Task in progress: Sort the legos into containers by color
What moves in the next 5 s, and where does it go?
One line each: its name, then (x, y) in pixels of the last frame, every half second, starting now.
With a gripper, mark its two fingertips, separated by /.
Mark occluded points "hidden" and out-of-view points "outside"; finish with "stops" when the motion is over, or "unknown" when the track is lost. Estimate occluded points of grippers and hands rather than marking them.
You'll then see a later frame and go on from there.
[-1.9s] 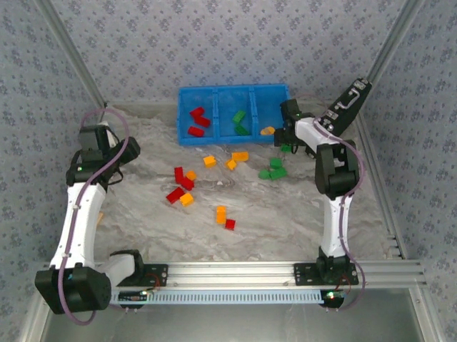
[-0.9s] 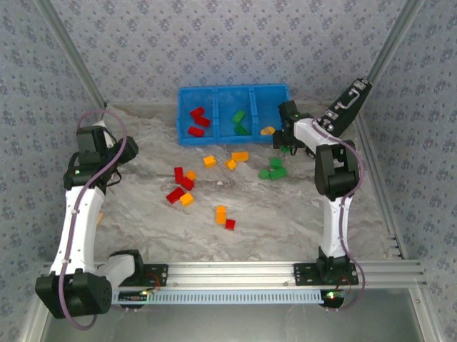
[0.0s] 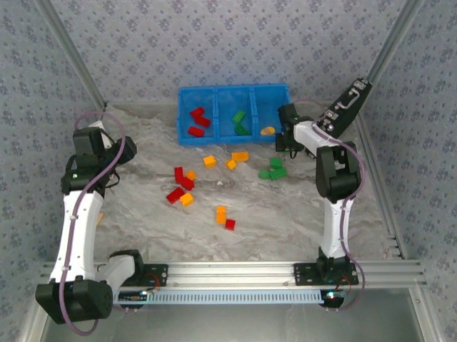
small green brick: (286, 148) hidden hidden hidden (231, 132) stops
long orange brick: (240, 156) (240, 156) (240, 156) (240, 156) (240, 156) (240, 156) (241, 156) (241, 157) (244, 161) (246, 165) (250, 169)
robot's right gripper: (282, 149)/(293, 149) (284, 156)/(294, 156) (275, 136)/(284, 135) (243, 108)/(251, 107) (228, 126)/(240, 122) (231, 131)/(248, 128) (234, 144)/(254, 144) (234, 152)/(253, 152) (236, 153)/(251, 153) (244, 157)/(253, 157) (247, 163)/(263, 163)

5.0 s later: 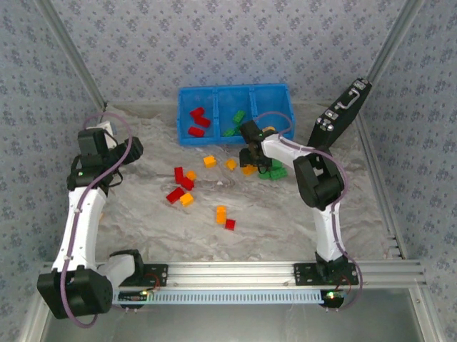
long orange brick: (250, 169) (250, 169) (253, 167) (256, 165) hidden hidden (268, 121) (268, 121) (268, 121) (268, 121) hidden
robot's left gripper: (118, 151)/(136, 143) (116, 150)/(135, 143) (116, 151)/(135, 144) (115, 153)/(134, 145) (125, 158)/(142, 151) (152, 165)/(168, 158) (154, 164)/(171, 157) (147, 164)/(165, 156) (141, 166)/(159, 158) (143, 167)/(160, 159) (145, 171)/(161, 163)
robot's right gripper: (247, 163)/(263, 163) (244, 165)/(262, 166) (244, 168)/(257, 169) (250, 166)/(257, 166) (265, 115)/(272, 115) (261, 115)/(278, 117) (237, 132)/(255, 127) (226, 159)/(243, 153) (224, 165)/(239, 159) (230, 164)/(236, 161) (248, 139)/(255, 138)

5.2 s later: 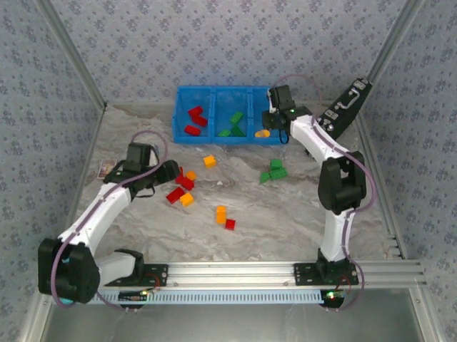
square orange brick: (209, 161) (209, 161) (209, 161) (211, 163) hidden hidden hidden hidden hidden (266, 130) (266, 130)
robot's left gripper: (159, 176)/(175, 170) (187, 170)/(204, 166) (202, 155)/(217, 154) (203, 159)/(219, 160) (203, 162)/(218, 163) (207, 160)/(217, 161) (236, 144)/(246, 145) (264, 113)/(274, 113) (262, 119)/(274, 119) (263, 111)/(285, 111) (242, 74)/(269, 80)
robot's right gripper: (267, 120)/(275, 120) (259, 122)/(271, 121) (256, 116)/(270, 114) (266, 117)/(282, 114) (275, 126)/(291, 125) (277, 131)/(292, 129) (285, 160)/(301, 161) (282, 166)/(298, 168) (279, 168)/(294, 169) (272, 166)/(287, 166) (270, 163)/(283, 163)

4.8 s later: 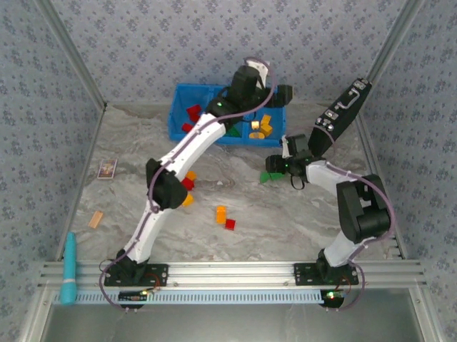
robot's left gripper: (265, 89)/(288, 90) (198, 101)/(226, 105) (125, 157)/(153, 150) (124, 170)/(150, 163) (120, 172)/(146, 164) (122, 170)/(147, 162) (126, 166)/(151, 158) (130, 169)/(155, 163) stops
robot's right gripper: (270, 164)/(285, 164) (272, 162)/(280, 162) (256, 126)/(265, 125) (221, 115)/(228, 112) (219, 120)/(232, 114) (230, 125)/(246, 118) (276, 164)/(294, 167) (273, 164)/(288, 176) (271, 167)/(284, 180) (276, 171)/(285, 179) (280, 166)/(286, 168)

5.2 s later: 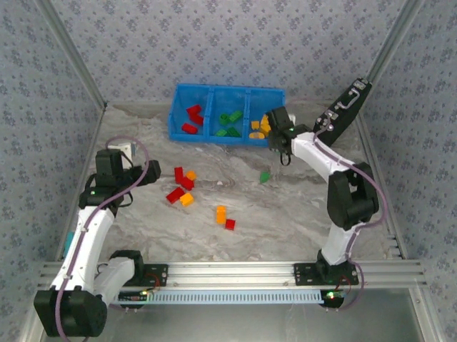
long green brick: hidden (233, 110) hidden (226, 134) stops
robot's left gripper: (129, 171)/(154, 166) (128, 172)/(153, 166) (128, 174)/(153, 168) (129, 175)/(154, 169) (131, 174)/(155, 168) (131, 173)/(155, 167) (130, 173)/(155, 167) (130, 173)/(155, 167) (131, 175)/(155, 169) (156, 182)/(180, 179) (190, 204)/(213, 200)
robot's right gripper: (277, 143)/(284, 144) (233, 110)/(240, 108) (215, 117)/(225, 112) (223, 122)/(239, 114) (262, 159)/(280, 159) (258, 173)/(275, 177) (260, 173)/(271, 175) (263, 172)/(270, 173) (246, 121)/(253, 120) (215, 121)/(221, 118) (213, 123)/(225, 116)

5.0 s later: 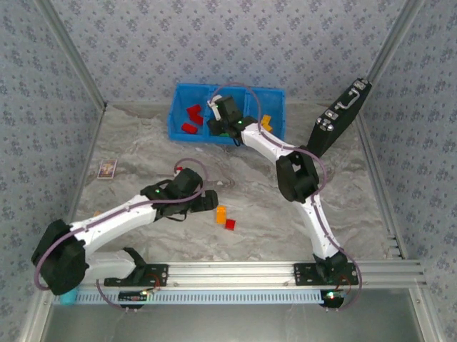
stepped orange brick: (221, 214) (221, 214) (221, 215) (230, 200) (247, 163) (259, 130) stops
robot's left gripper: (189, 204)/(213, 200) (205, 210)/(225, 207) (214, 213)/(226, 211) (225, 206)/(233, 206) (257, 125)/(264, 124) (257, 121)/(266, 120) (252, 106)/(268, 106) (158, 108)/(179, 106) (123, 155)/(146, 151) (139, 184)/(159, 179) (152, 201)/(168, 193)
robot's right gripper: (213, 123)/(225, 116) (225, 119)/(240, 111) (254, 122)/(271, 116) (269, 130)/(287, 126) (273, 187)/(289, 186) (274, 207)/(291, 207) (267, 212)/(284, 213) (237, 215)/(255, 217) (230, 223)/(245, 224) (235, 218)/(242, 218) (214, 128)/(221, 127)

